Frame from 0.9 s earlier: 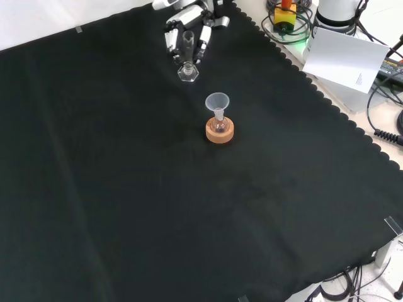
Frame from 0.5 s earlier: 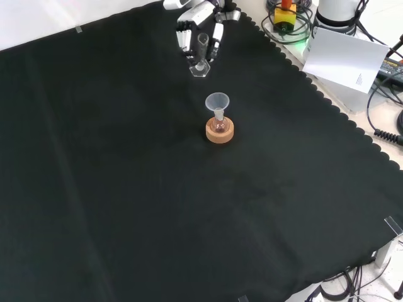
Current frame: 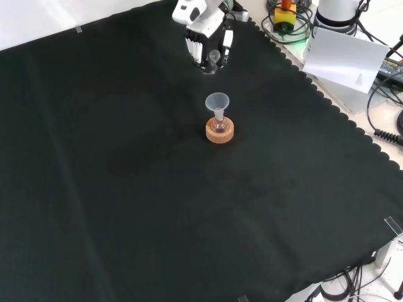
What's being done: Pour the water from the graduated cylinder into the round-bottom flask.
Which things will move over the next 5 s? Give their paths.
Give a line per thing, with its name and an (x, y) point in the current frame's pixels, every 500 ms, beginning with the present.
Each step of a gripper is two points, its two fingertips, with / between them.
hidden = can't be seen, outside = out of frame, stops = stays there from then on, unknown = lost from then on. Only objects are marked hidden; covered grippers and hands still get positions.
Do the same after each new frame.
clear graduated cylinder: (211, 61) (212, 64) (213, 67) (214, 69) (215, 71) (215, 71) (213, 70) (213, 69) stops
robot gripper: (203, 65)/(220, 64) (204, 69)/(221, 66) (205, 72)/(221, 68) (206, 74)/(222, 69) (207, 76)/(223, 70) (207, 76)/(223, 70) (205, 73)/(222, 69) (205, 72)/(222, 68) (205, 71)/(222, 67) stops

